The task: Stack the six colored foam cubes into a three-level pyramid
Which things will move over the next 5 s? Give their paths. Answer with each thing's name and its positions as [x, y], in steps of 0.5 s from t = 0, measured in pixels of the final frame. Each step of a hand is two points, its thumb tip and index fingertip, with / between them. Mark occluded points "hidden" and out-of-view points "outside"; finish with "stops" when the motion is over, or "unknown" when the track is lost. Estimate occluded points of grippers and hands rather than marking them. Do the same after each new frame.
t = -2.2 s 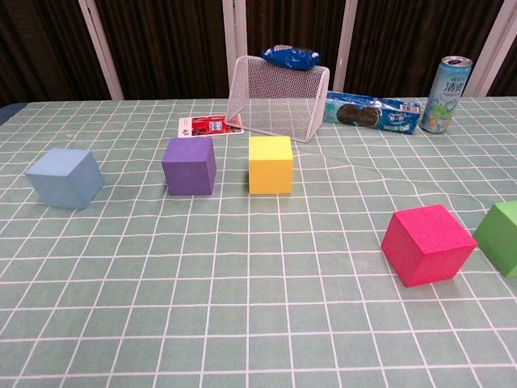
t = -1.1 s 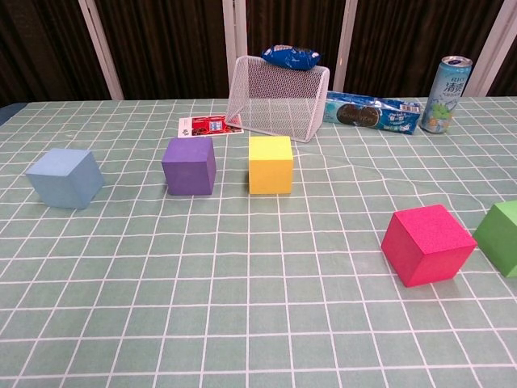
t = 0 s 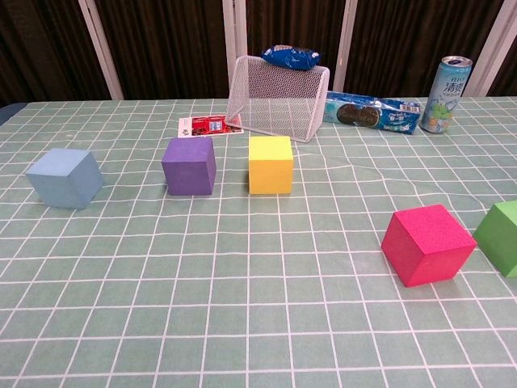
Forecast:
purple foam cube: [189, 166] [189, 166] [189, 166] [189, 166] [190, 165] [192, 166] [195, 167] [210, 164] [224, 167] [227, 167] [231, 167]
left robot hand: outside [36, 119]/[57, 55] [119, 130]/[123, 87] [155, 149]/[162, 116] [172, 161]/[179, 130] [181, 167]/[186, 136] [191, 174]/[193, 141] [205, 171]/[205, 137] [220, 174]/[220, 141] [225, 174]/[224, 141] [229, 174]/[229, 141]

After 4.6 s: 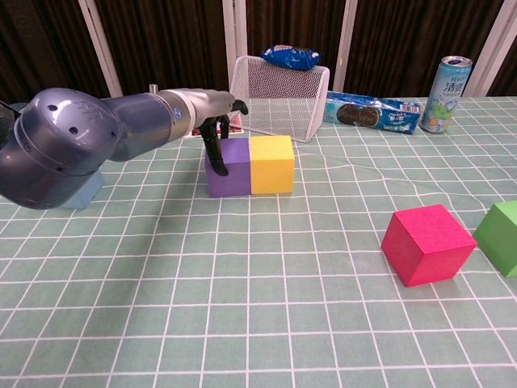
purple foam cube: [228, 167] [232, 166] [236, 166] [238, 165] [237, 164] [237, 164] [237, 164] [237, 164] [237, 164] [243, 163] [245, 163]
yellow foam cube: [272, 165] [276, 164] [279, 164] [281, 163] [281, 163] [281, 163] [281, 163] [281, 163] [281, 163] [287, 163] [289, 163]
left robot hand: [225, 174]/[225, 141] [229, 174]/[230, 141] [233, 174]/[234, 141] [235, 174]/[234, 140] [232, 181]/[230, 131] [218, 174]/[221, 115] [199, 164]/[208, 102] [195, 160]/[206, 99] [209, 158]/[220, 105] [218, 161]/[232, 110] [208, 157]/[222, 97]

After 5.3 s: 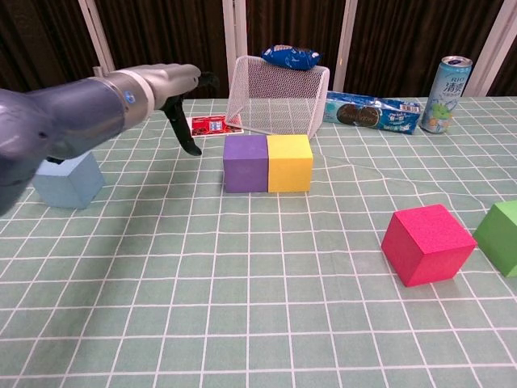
red foam cube: [427, 245] [427, 245] [427, 245] [427, 245] [427, 245] [425, 243] [420, 235] [393, 166] [384, 153] [365, 156] [349, 160]
left robot hand: [199, 154]/[212, 86] [95, 124]/[107, 23] outside outside outside outside outside outside outside outside outside
right robot hand: outside outside [515, 210]/[482, 126] [487, 237]/[442, 157] [460, 259]/[414, 191] [444, 262]/[409, 204] [428, 251]/[407, 201] [397, 176]/[386, 134] [383, 160]/[377, 125] [364, 162]/[358, 130] [349, 165]/[341, 133]

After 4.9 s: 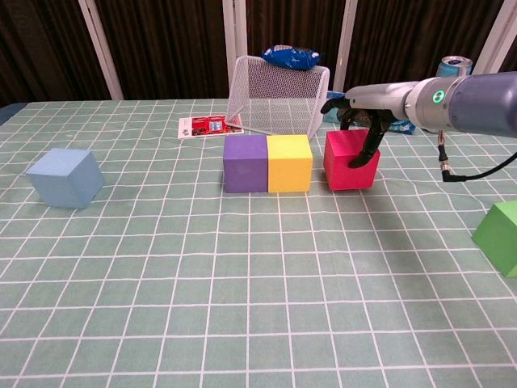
red foam cube: [351, 159] [341, 161] [333, 161] [330, 161] [329, 161] stops
right robot hand: [351, 165]/[343, 133] [341, 167]/[334, 135] [332, 166]/[325, 135] [328, 167]/[322, 135] [329, 167]/[320, 134] [333, 171]/[314, 118] [345, 172]/[327, 116] [362, 168]/[347, 112] [379, 186]/[367, 133] [380, 202]/[368, 151] [373, 209]/[359, 158]

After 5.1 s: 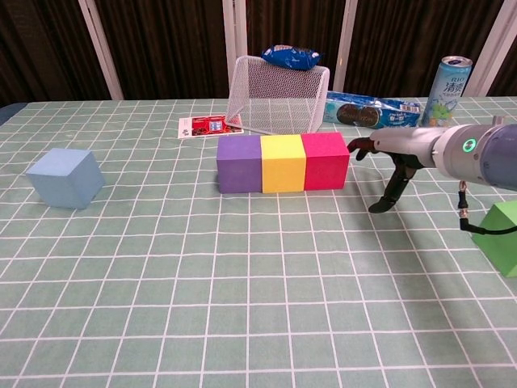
right robot hand: [371, 210]/[357, 159] [373, 206]/[360, 154] [367, 191]/[352, 136] [351, 178]/[336, 123] [338, 175]/[326, 124] [327, 175]/[318, 130] [321, 178]/[314, 136] [320, 181]/[313, 139] [320, 183]/[313, 140] [318, 173]/[311, 117] [321, 170]/[315, 117]

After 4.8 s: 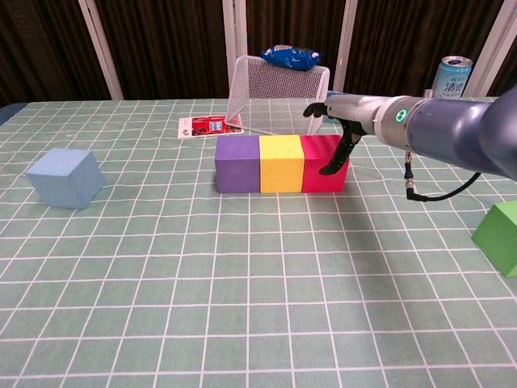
right robot hand: [322, 171]/[315, 116] [321, 167]/[315, 118] [321, 167]/[316, 120] [323, 167]/[319, 122] [326, 168]/[322, 124] [347, 165]/[340, 119] [413, 143]/[403, 84] [502, 138]/[483, 70] outside outside outside

